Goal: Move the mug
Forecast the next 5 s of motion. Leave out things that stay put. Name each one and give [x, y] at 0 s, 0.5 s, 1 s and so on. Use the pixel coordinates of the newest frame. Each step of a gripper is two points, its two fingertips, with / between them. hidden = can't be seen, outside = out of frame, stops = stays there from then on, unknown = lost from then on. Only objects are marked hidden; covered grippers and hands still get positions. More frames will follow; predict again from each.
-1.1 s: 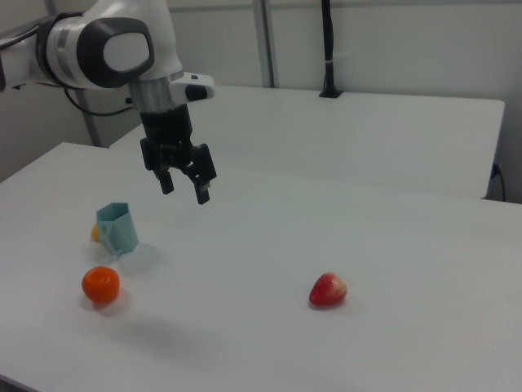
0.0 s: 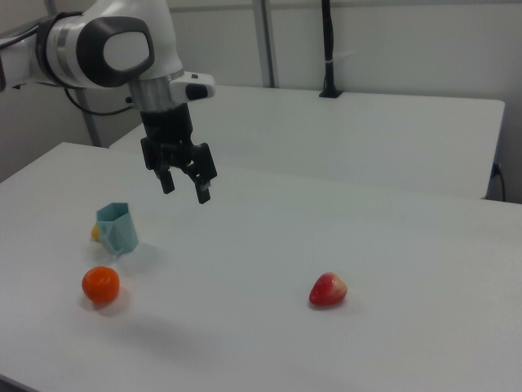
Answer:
gripper: [205, 201]/[173, 193] [205, 201]/[173, 193] [205, 201]/[173, 193] [205, 201]/[173, 192] [206, 197]/[171, 191] [193, 186]/[151, 184] [151, 203]/[115, 201] [134, 224]/[99, 223] [119, 235]/[87, 234] [113, 244]/[90, 242] [112, 246]/[100, 245]

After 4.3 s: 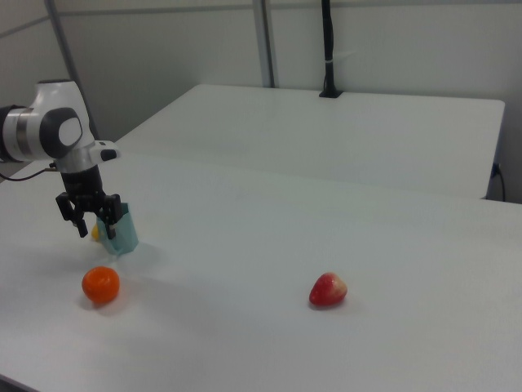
teal hexagonal mug: [117, 229] [118, 225] [120, 221] [129, 217] [190, 205] [218, 217] [232, 241] [238, 254] [236, 257] stops
gripper: [114, 238]/[88, 237] [111, 246]/[95, 244] [113, 246]/[104, 245] [117, 232]/[108, 231] [173, 217]/[165, 215] [226, 244]/[217, 241] [230, 265]/[221, 262] [226, 279]/[217, 276] [228, 281]/[213, 276] [234, 265]/[202, 254] [213, 206]/[184, 195]

